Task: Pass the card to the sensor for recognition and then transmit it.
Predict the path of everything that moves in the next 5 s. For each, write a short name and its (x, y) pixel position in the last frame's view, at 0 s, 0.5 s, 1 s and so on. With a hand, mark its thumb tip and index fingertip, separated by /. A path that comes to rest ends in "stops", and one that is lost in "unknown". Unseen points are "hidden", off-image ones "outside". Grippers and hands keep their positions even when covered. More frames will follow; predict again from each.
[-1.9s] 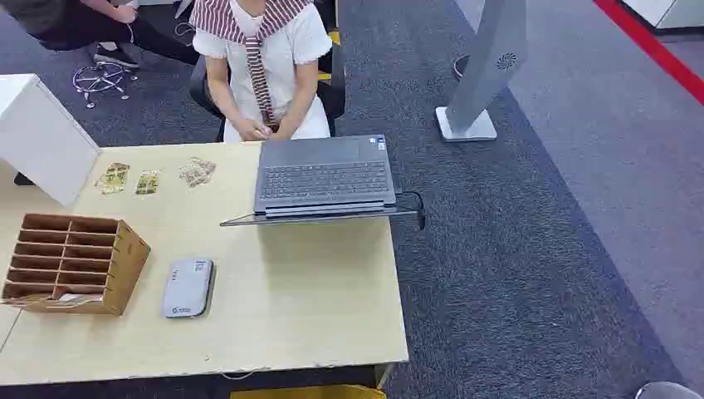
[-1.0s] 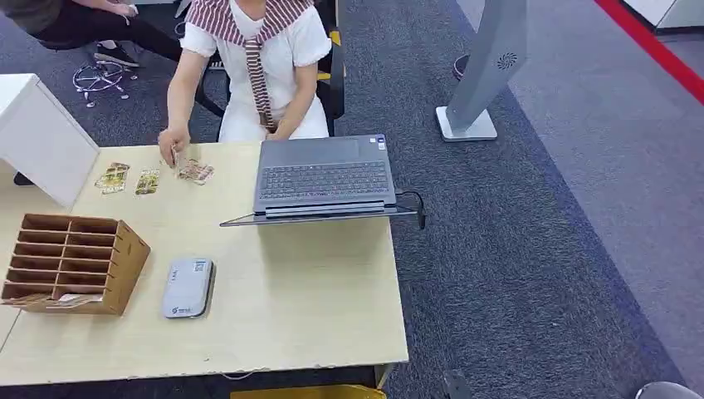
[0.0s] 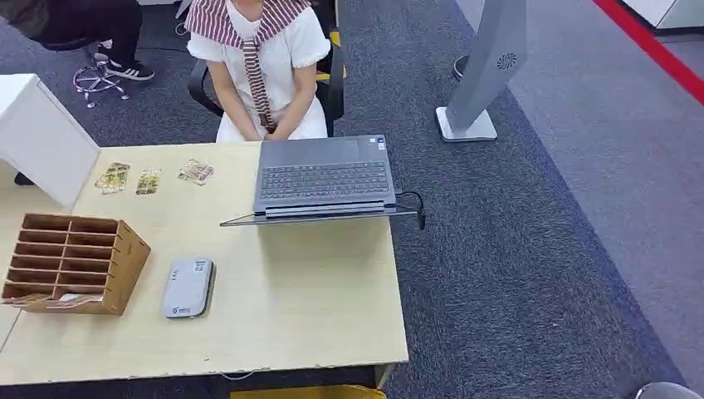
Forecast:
small pink printed card: hidden hidden (207, 119) (128, 153) (116, 171) (93, 194) (92, 195) (92, 194) (92, 193) (96, 196) (115, 219)
left robot hand: outside outside outside outside (64, 254)/(28, 170) (90, 207)/(57, 126) (91, 209)/(72, 140) (89, 205)/(75, 156) (86, 202)/(79, 172) (88, 203)/(87, 190) (108, 225)/(107, 212)
human hand on the left: (262, 137)/(259, 144) (263, 137)/(260, 144) (205, 117)/(211, 123) (135, 143)/(147, 148) (114, 161)/(128, 163) (93, 181)/(108, 183) (92, 184)/(107, 183) (156, 165)/(166, 167) (220, 145)/(225, 151) (272, 130)/(273, 139) (273, 130)/(273, 139)

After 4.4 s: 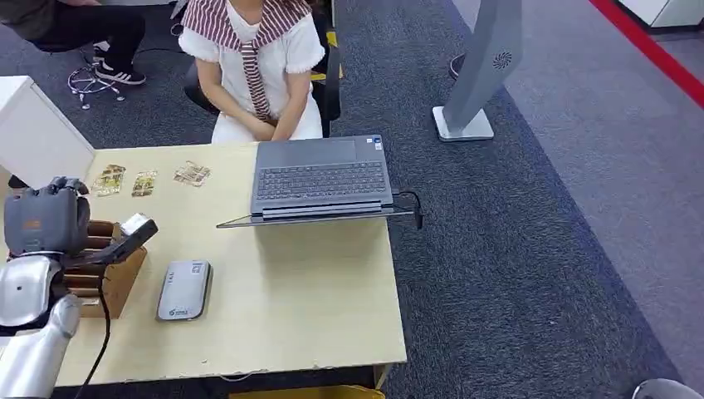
small pink printed card: (92, 192) (111, 215) (131, 237) (150, 260) (160, 270) (171, 279) (174, 283) (174, 278) (176, 245) (128, 169) (109, 139)
left robot hand: (84, 198)/(83, 185) (104, 221)/(103, 208) (124, 243)/(124, 230) (144, 266)/(144, 252) (154, 275)/(155, 262) (164, 284)/(165, 271) (167, 288)/(168, 274) (167, 282)/(167, 268) (166, 250)/(167, 238) (120, 175)/(119, 161) (100, 147)/(99, 132)
human hand on the left: (272, 130)/(273, 139) (273, 130)/(273, 139) (274, 129)/(273, 139) (275, 129)/(273, 139) (275, 129)/(273, 139) (275, 129)/(273, 139) (275, 129)/(273, 139) (276, 130)/(274, 140) (275, 128)/(273, 138) (167, 115)/(194, 139) (114, 131)/(136, 150)

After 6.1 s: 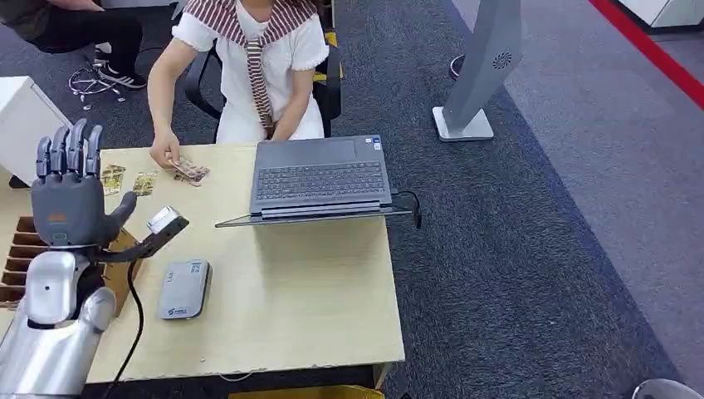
left robot hand: (132, 195)/(98, 127) (142, 300)/(104, 245) (118, 355)/(91, 290) (105, 347)/(77, 282) (91, 338)/(63, 274) (83, 336)/(54, 272) (76, 334)/(46, 269) (70, 333)/(41, 267) (74, 335)/(46, 271) (77, 325)/(50, 265) (73, 317)/(53, 274)
human hand on the left: (176, 160)/(173, 169) (239, 123)/(236, 132) (273, 130)/(272, 139) stops

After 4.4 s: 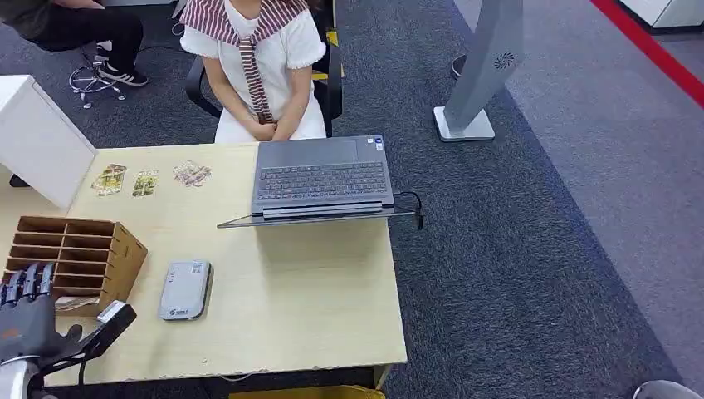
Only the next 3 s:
thin brown card: hidden hidden (64, 299) (82, 291) (82, 268) (57, 222) (31, 176)
left robot hand: (77, 326)/(49, 265) (75, 320)/(52, 269) (65, 306)/(60, 292) (73, 299)/(70, 286) (69, 276)/(66, 263) (46, 231)/(42, 216) (23, 185)/(18, 168)
human hand on the left: (274, 129)/(272, 139) (274, 129)/(272, 139) (274, 129)/(272, 139) (274, 129)/(272, 139) (237, 133)/(234, 145) (144, 143)/(140, 161) (52, 152)/(45, 177)

